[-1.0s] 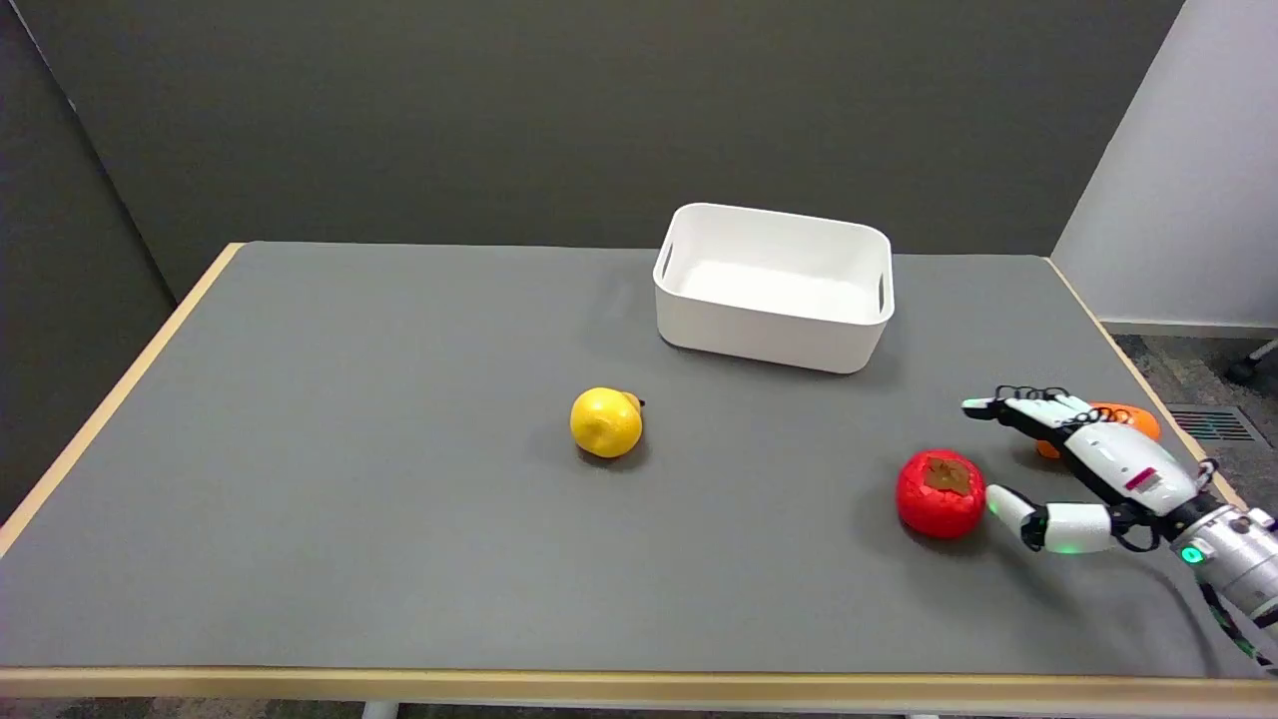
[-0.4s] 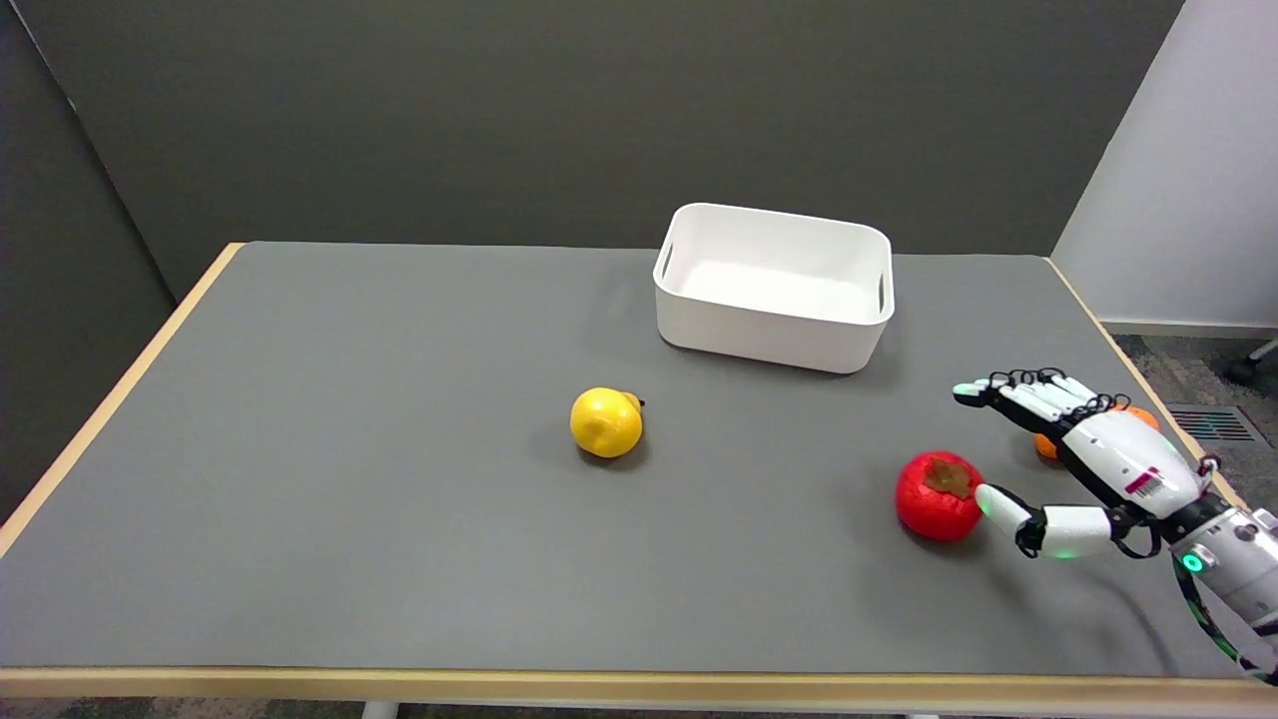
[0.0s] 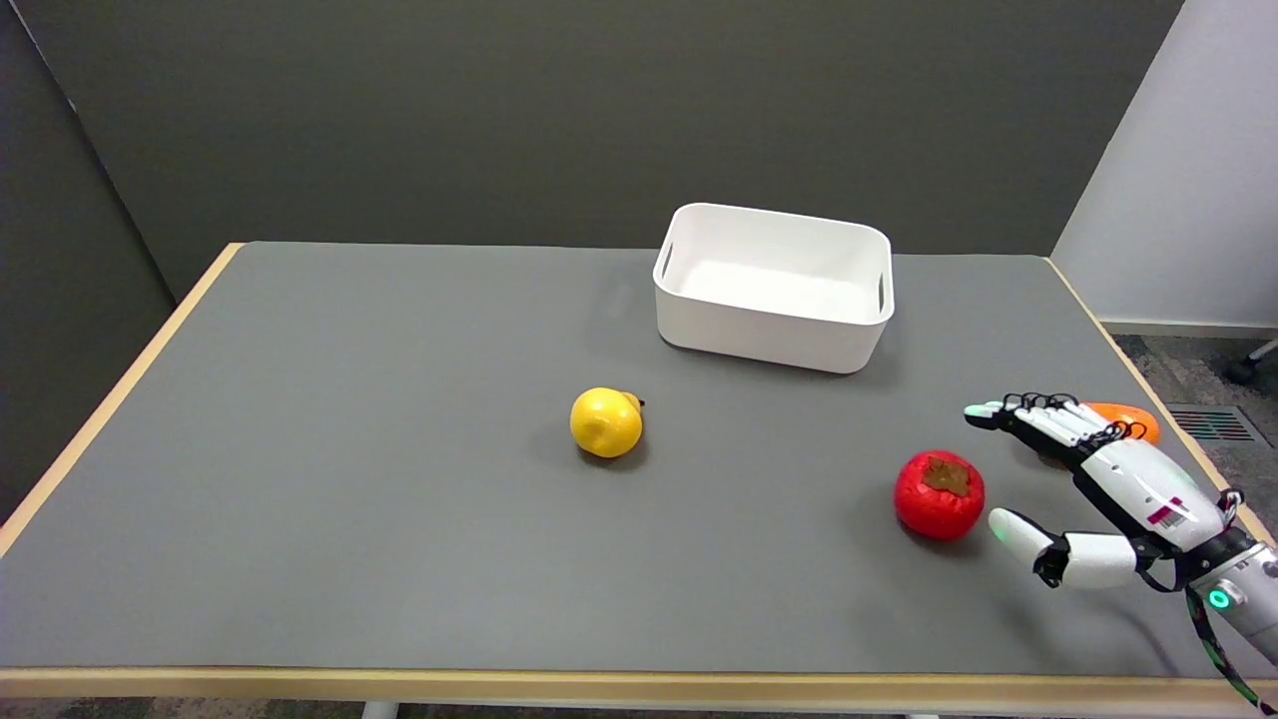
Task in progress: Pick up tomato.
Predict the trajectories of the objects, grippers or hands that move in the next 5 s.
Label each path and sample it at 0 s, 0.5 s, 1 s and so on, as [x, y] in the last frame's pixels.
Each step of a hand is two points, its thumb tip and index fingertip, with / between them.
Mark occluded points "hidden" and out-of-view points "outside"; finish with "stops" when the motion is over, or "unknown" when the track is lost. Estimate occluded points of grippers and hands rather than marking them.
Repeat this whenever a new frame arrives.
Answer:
red tomato: [940, 495] [940, 495] [940, 495] [940, 495] [940, 495] [940, 495] [940, 495] [939, 496] [937, 499] [951, 483] [974, 387]
white and black robot hand: [992, 517]/[966, 415] [956, 525]/[923, 421] [911, 515]/[875, 417] [907, 509]/[873, 419] [925, 507]/[893, 423] [943, 506]/[915, 422] [942, 513]/[912, 431] [932, 525]/[903, 443] [925, 533]/[903, 453] [925, 523]/[934, 437] [943, 423]/[966, 340]

